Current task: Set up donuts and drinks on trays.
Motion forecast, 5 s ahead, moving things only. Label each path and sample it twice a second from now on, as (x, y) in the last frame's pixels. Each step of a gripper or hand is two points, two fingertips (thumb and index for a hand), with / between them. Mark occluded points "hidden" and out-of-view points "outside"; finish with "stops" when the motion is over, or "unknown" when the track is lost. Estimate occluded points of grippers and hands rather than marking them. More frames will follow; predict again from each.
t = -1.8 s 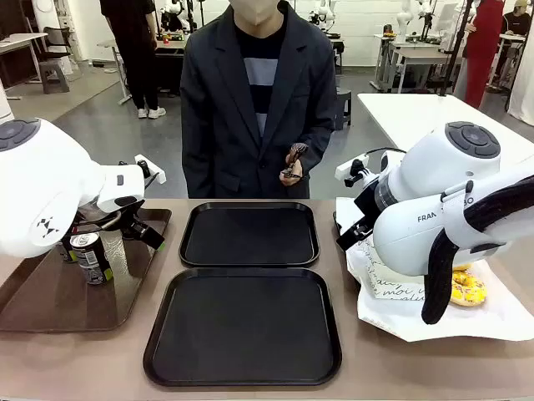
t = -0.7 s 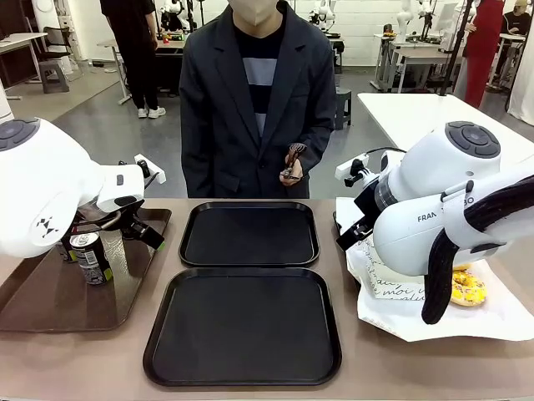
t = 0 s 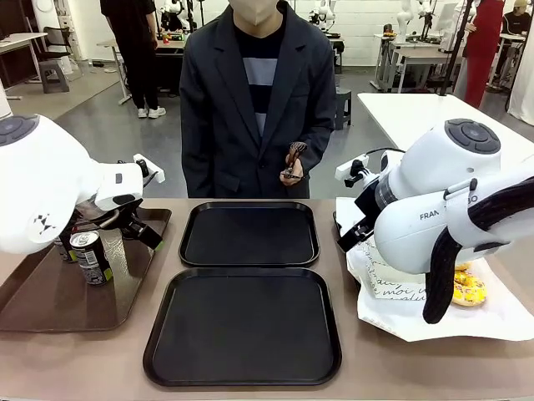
red glazed donut: hidden (426, 228) (426, 228) (426, 228) (426, 228) (426, 228) (426, 228) (425, 228) (424, 221) (416, 170) (396, 167)
metal tongs: (293, 160) (292, 161) (292, 162) (292, 162) (304, 159) (318, 156) (399, 169) (461, 185) (467, 188) (434, 168) (412, 168)
hand on the left: outside outside outside outside outside outside outside outside (214, 203)/(209, 211) (297, 186)/(302, 197) (360, 231)/(367, 239)
hand on the right: (288, 156)/(282, 174) (287, 157)/(281, 174) (287, 159)/(281, 174) (286, 160)/(280, 175) (301, 159)/(295, 174) (320, 157)/(313, 173) (400, 164)/(405, 179) (460, 177)/(471, 191) (466, 182)/(474, 198) (442, 160)/(446, 175) (421, 161)/(424, 176)
robot's left gripper: (158, 247)/(131, 229) (116, 239)/(87, 219) (86, 247)/(58, 226) (71, 223)/(46, 225) (4, 189)/outside outside outside outside outside outside (24, 174)/outside
robot's right gripper: (370, 228)/(342, 247) (409, 236)/(379, 257) (443, 255)/(411, 275) (471, 260)/(447, 248) (525, 264)/(524, 228) outside stops

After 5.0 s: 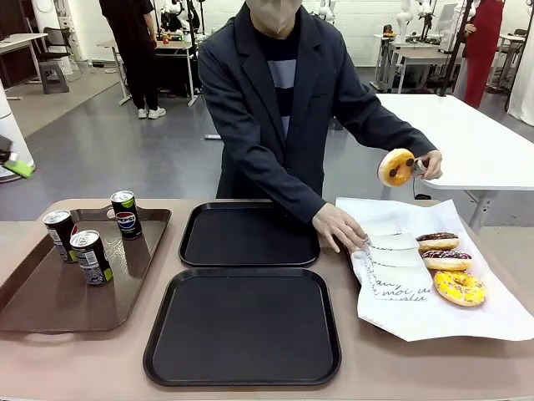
red glazed donut: (396, 167) (321, 161) (258, 161) (246, 185) (269, 213) (283, 232) (286, 236) stops
white paper holder with script: (378, 232) (305, 211) (246, 195) (247, 198) (271, 225) (283, 242) stops
metal tongs: (412, 168) (351, 164) (299, 163) (294, 167) (311, 149) (310, 147) (300, 146) (287, 145) (297, 147) (322, 152) (396, 171)
hand on the left: (360, 231)/(367, 239) (290, 202)/(292, 213) (234, 179)/(231, 192) (232, 181)/(232, 193) (252, 209)/(254, 224) (248, 191)/(246, 202) outside outside outside outside outside
hand on the right: (421, 161)/(424, 176) (363, 159)/(361, 172) (313, 159)/(307, 170) (302, 164)/(295, 176) (313, 162)/(303, 171) (305, 156)/(299, 169) (293, 153)/(287, 169) (281, 156)/(274, 169) (291, 154)/(288, 169) (314, 147)/(316, 170) (394, 160)/(407, 179)
robot's left gripper: (24, 174)/outside (64, 201)/(16, 201) (93, 227)/(48, 228) (102, 229)/(58, 231) (101, 228)/(58, 231) (104, 229)/(61, 228) (101, 242)/(57, 240) (105, 249)/(62, 248) (109, 251)/(68, 250) (106, 251)/(76, 250) (96, 255)/(84, 254)

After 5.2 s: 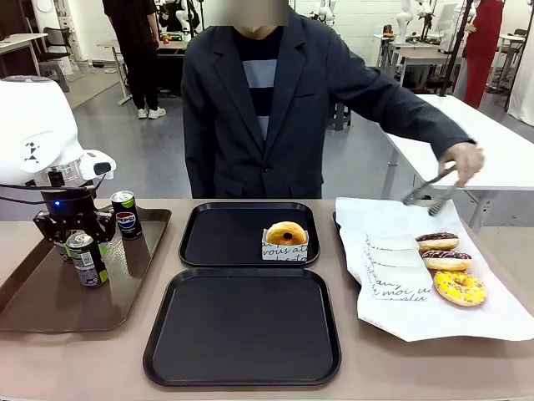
black Pepsi can: (88, 260) (66, 222) (50, 211) (66, 213) (111, 209) (164, 208) (143, 224) (84, 237) (111, 231) (121, 230) (69, 242)
chocolate glazed donut: (437, 242) (437, 242) (433, 235) (424, 180) (398, 151) (364, 136) (294, 131) (248, 152) (256, 176) (268, 216) (293, 317)
white paper holder with script: (392, 248) (392, 248) (392, 248) (392, 248) (388, 243) (341, 212) (264, 177) (247, 182) (256, 200) (268, 233) (292, 329)
metal tongs: (439, 182) (482, 203) (476, 197) (431, 176) (390, 160) (367, 148) (321, 144) (290, 148) (297, 146) (304, 145) (315, 148)
hand on the left: outside outside (214, 188)/(214, 195) (291, 187)/(296, 199) (364, 218)/(369, 229) (325, 198)/(325, 212) (251, 163)/(250, 176) (232, 167)/(231, 179) (238, 184)/(237, 198) (247, 216)/(246, 233) (266, 308)/(266, 332)
hand on the right: (441, 171)/(459, 185) (476, 197)/(490, 216) (475, 186)/(486, 203) (425, 170)/(437, 179) (382, 162)/(386, 173) (365, 153)/(368, 165) (329, 145)/(328, 156) (296, 143)/(293, 155) (297, 145)/(293, 160) (299, 147)/(295, 165) (309, 148)/(305, 166)
robot's left gripper: (91, 255)/(86, 255) (83, 217)/(53, 216) (67, 205)/(35, 205) (73, 209)/(42, 208) (127, 204)/(99, 200) (185, 204)/(161, 197) (174, 219)/(150, 212) (67, 239)/(38, 233) (99, 233)/(73, 227) (144, 224)/(119, 218) (76, 237)/(50, 230)

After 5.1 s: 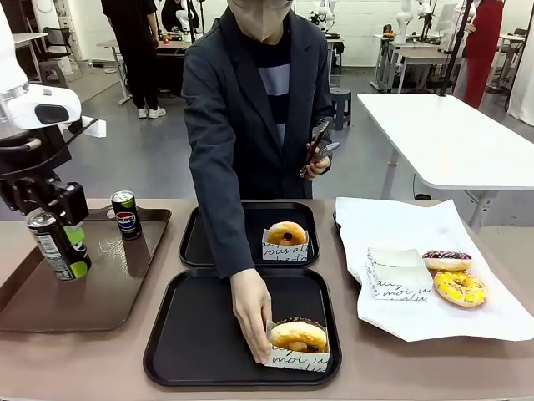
black Pepsi can: (58, 244) (90, 235) (154, 216) (182, 217) (205, 220) (206, 225) stops
chocolate donut with pink sprinkles: (447, 261) (447, 261) (447, 261) (447, 261) (447, 261) (447, 261) (447, 261) (446, 257) (441, 241) (435, 225) (419, 198)
metal tongs: (317, 149) (313, 148) (297, 145) (297, 148) (299, 151) (319, 154) (373, 162) (450, 187) (453, 188) (456, 188) (430, 181)
hand on the left: (270, 326)/(270, 352) (233, 206)/(229, 216) outside outside outside outside outside outside outside outside outside
hand on the right: (310, 149)/(307, 166) (306, 151)/(303, 170) (290, 149)/(283, 167) (287, 150)/(278, 166) (287, 151)/(278, 166) (311, 154)/(305, 171) (374, 161)/(387, 177) (451, 173)/(472, 187) (456, 172)/(475, 184) (460, 170)/(478, 181) (430, 169)/(442, 180)
robot's left gripper: (75, 240)/(49, 232) (107, 230)/(82, 223) (170, 211)/(147, 207) (206, 212)/(185, 208) (218, 217)/(197, 213) (222, 222)/(194, 217) (224, 218)/(191, 211) (205, 216)/(168, 207) (199, 221)/(161, 212) (200, 219)/(163, 211) (127, 181)/(86, 178)

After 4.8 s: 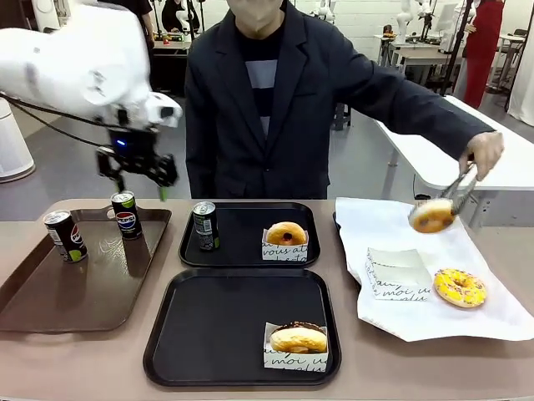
chocolate donut with pink sprinkles: (432, 216) (398, 172) (374, 166) (370, 158) (355, 152) (340, 147) (282, 136) (245, 166) (256, 180) (278, 201) (286, 210)
white paper holder with script: (395, 265) (395, 265) (395, 265) (395, 265) (329, 223) (263, 181) (240, 183) (242, 185) (255, 193) (277, 211) (285, 217)
metal tongs: (458, 189) (388, 170) (361, 172) (356, 170) (349, 164) (341, 159) (298, 153) (284, 160) (304, 146) (317, 143) (312, 144)
hand on the left: outside outside (272, 167)/(274, 174) (369, 236)/(375, 248) (308, 201)/(310, 215) (247, 166)/(245, 182) (228, 166)/(225, 180) (228, 168)/(226, 180) (238, 179)/(239, 190) (252, 189)/(254, 200) (240, 175)/(237, 184)
hand on the right: (462, 170)/(480, 180) (381, 168)/(385, 181) (353, 169)/(352, 183) (346, 165)/(348, 180) (343, 165)/(342, 179) (339, 166)/(336, 178) (310, 151)/(308, 165) (296, 150)/(295, 162) (305, 153)/(304, 168) (312, 147)/(309, 165) (306, 148)/(305, 165)
robot's left gripper: (165, 200)/(125, 193) (90, 174)/(46, 174) (68, 193)/(25, 195) (74, 201)/(32, 205) (73, 198)/(32, 202) (75, 208)/(36, 209) (75, 216)/(37, 218) (77, 228)/(40, 229) (80, 231)/(43, 231) (76, 233)/(52, 233) (70, 233)/(55, 233)

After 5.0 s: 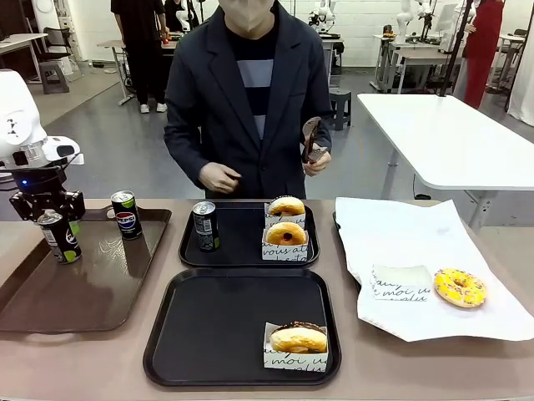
black Pepsi can: (60, 238) (58, 239) (50, 207) (33, 199) (36, 199) (89, 204) (149, 221) (156, 229) (160, 234) (168, 235) (186, 239)
yellow sprinkled donut: (460, 287) (460, 287) (460, 287) (460, 287) (460, 287) (460, 289) (455, 265) (423, 205) (397, 163) (357, 152) (288, 144)
white paper holder with script: (401, 283) (401, 283) (401, 283) (401, 283) (401, 283) (401, 283) (401, 283) (401, 283) (385, 264) (337, 220) (278, 182)
metal tongs: (312, 144) (295, 142) (291, 142) (337, 158) (412, 216) (445, 247) (439, 236) (406, 191) (380, 160) (354, 153) (311, 145)
hand on the left: (240, 175)/(237, 184) outside outside outside (212, 196)/(206, 202) (223, 177)/(221, 186) (258, 162)/(259, 171) (334, 230)/(340, 246) (364, 250)/(371, 268) (317, 206)/(322, 220) (259, 173)/(261, 186)
hand on the right: (306, 148)/(305, 165) (293, 152)/(290, 165) (288, 151)/(285, 165) (331, 157)/(331, 172) (389, 200)/(408, 211) (416, 223)/(439, 238) (412, 216)/(435, 228) (386, 177)/(404, 185) (366, 152)/(383, 158) (346, 148)/(360, 155) (312, 140)/(316, 150)
robot's left gripper: (70, 233)/(55, 233) (65, 235)/(55, 235) (66, 201)/(41, 202) (50, 194)/(22, 195) (52, 193)/(25, 194) (98, 196)/(73, 193) (164, 220)/(144, 209) (177, 235)/(159, 222) (176, 235)/(158, 221) (177, 235)/(159, 222) (200, 232)/(181, 221)

